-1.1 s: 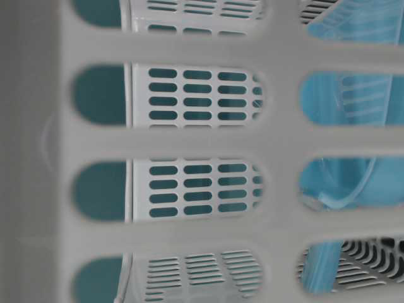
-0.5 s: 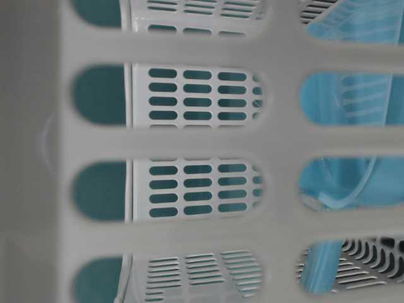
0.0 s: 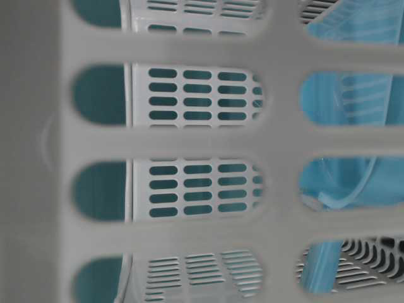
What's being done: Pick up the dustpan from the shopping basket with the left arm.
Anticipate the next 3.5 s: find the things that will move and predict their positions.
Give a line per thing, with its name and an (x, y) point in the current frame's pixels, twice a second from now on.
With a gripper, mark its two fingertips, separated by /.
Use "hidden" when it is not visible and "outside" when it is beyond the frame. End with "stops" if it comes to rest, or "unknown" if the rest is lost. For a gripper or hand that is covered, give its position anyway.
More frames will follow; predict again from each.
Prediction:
blue plastic dustpan: (359, 125) (359, 125) (359, 125) (359, 125) (324, 121) (278, 117) hidden hidden
black robot gripper: outside (187, 206)/(199, 232) (250, 217)/(273, 248) (309, 235)/(348, 264) (290, 234)/(317, 260) (241, 225)/(256, 258) outside outside

